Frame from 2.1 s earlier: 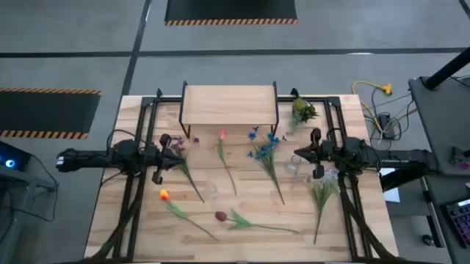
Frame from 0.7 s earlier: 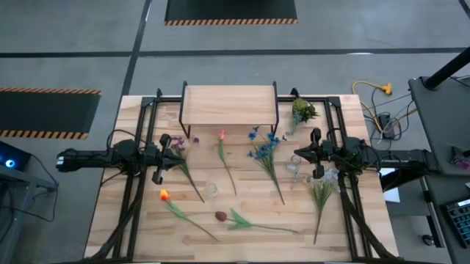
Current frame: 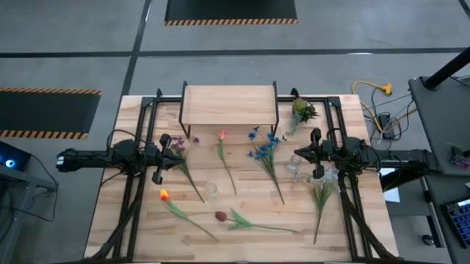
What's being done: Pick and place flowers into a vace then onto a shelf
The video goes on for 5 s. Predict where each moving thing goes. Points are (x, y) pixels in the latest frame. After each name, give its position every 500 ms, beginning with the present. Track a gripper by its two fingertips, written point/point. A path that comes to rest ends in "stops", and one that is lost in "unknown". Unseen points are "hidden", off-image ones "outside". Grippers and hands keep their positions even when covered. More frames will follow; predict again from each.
robot's right gripper: (294, 152)/(294, 152) (294, 152)/(294, 152) (294, 152)/(294, 152) (294, 152)/(294, 152) (294, 152)/(294, 152) (294, 152)/(294, 152) (294, 152)/(294, 152) (294, 151)/(294, 151) (295, 150)/(295, 150) (297, 149)/(296, 148) (287, 139)/(289, 134)

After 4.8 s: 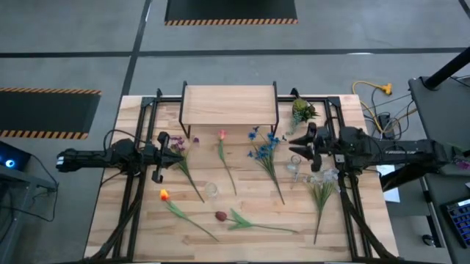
pale blue flower bunch: (321, 199) (321, 199) (321, 199) (321, 199) (321, 199) (321, 199) (321, 199) (321, 199) (320, 199) (308, 194) (295, 189)
robot's right gripper: (289, 146)/(289, 141) (285, 142)/(288, 138) (290, 160)/(294, 158) (306, 177)/(312, 173) (321, 188)/(330, 185) (315, 197)/(329, 195) (316, 202)/(328, 200) (316, 205)/(327, 203) (317, 206)/(324, 204) (323, 206)/(323, 206) (308, 199)/(309, 199)

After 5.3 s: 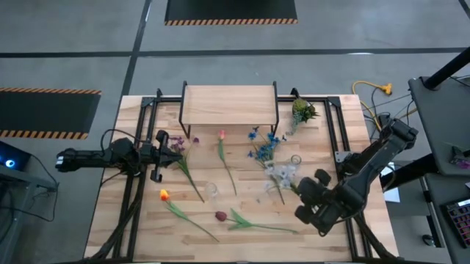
pale blue flower bunch: (288, 186) (276, 182) (278, 173) (289, 160) (300, 145) (306, 136) (302, 138) (298, 142) (294, 142) (287, 142) (286, 136)
robot's right gripper: (296, 192)/(296, 192) (280, 185)/(280, 185) (273, 179)/(273, 179) (285, 159)/(285, 158) (298, 141)/(298, 140) (302, 139)/(302, 139) (299, 144)/(299, 144) (293, 152)/(293, 151) (294, 150)/(295, 146) (296, 160)/(297, 148) (292, 171)/(292, 159)

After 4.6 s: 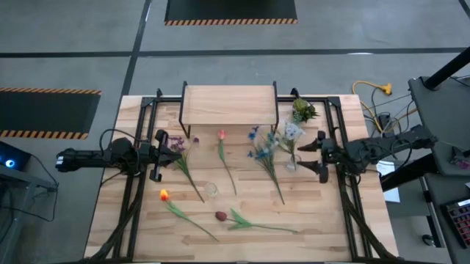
dark red tulip: (253, 222) (253, 222) (253, 222) (253, 222) (253, 222) (253, 222) (253, 222) (253, 222) (253, 222) (253, 224) (264, 205)
robot's right gripper: (297, 163)/(297, 151) (291, 174)/(291, 162) (289, 194)/(289, 181) (282, 209)/(284, 196) (271, 227)/(272, 213) (254, 239)/(255, 225) (250, 227)/(252, 216) (249, 228)/(251, 217) (249, 227)/(251, 218) (251, 226)/(251, 225) (256, 214)/(256, 214)

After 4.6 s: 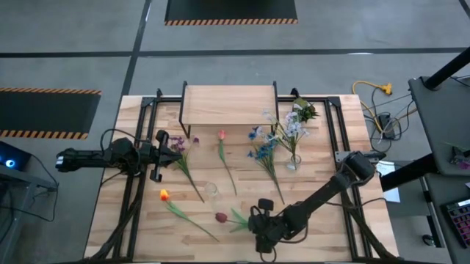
dark red tulip: (253, 224) (266, 200) (280, 176) (294, 153) (293, 171) (301, 165) (305, 155) (295, 154) (289, 154) (283, 153) (283, 149)
robot's right gripper: (252, 226)/(252, 226) (258, 210)/(258, 209) (280, 170)/(280, 170) (293, 155)/(293, 155) (292, 183)/(292, 183) (300, 162)/(300, 162) (301, 157)/(301, 157) (294, 155)/(294, 154) (287, 156)/(287, 156) (282, 157)/(282, 157) (283, 152)/(284, 150)

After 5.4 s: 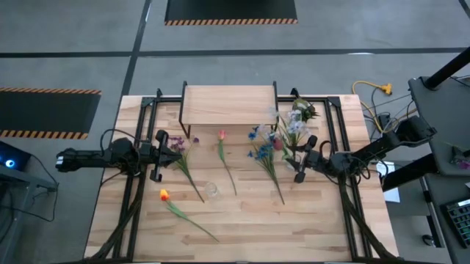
robot's right gripper: (282, 156)/(285, 147) (282, 158)/(287, 143) (280, 161)/(285, 144) (278, 157)/(286, 139) (284, 163)/(294, 146) (276, 184)/(285, 167) (261, 206)/(272, 189) (257, 225)/(260, 206) (251, 194)/(259, 181) (254, 183)/(265, 174) (259, 177)/(271, 170)

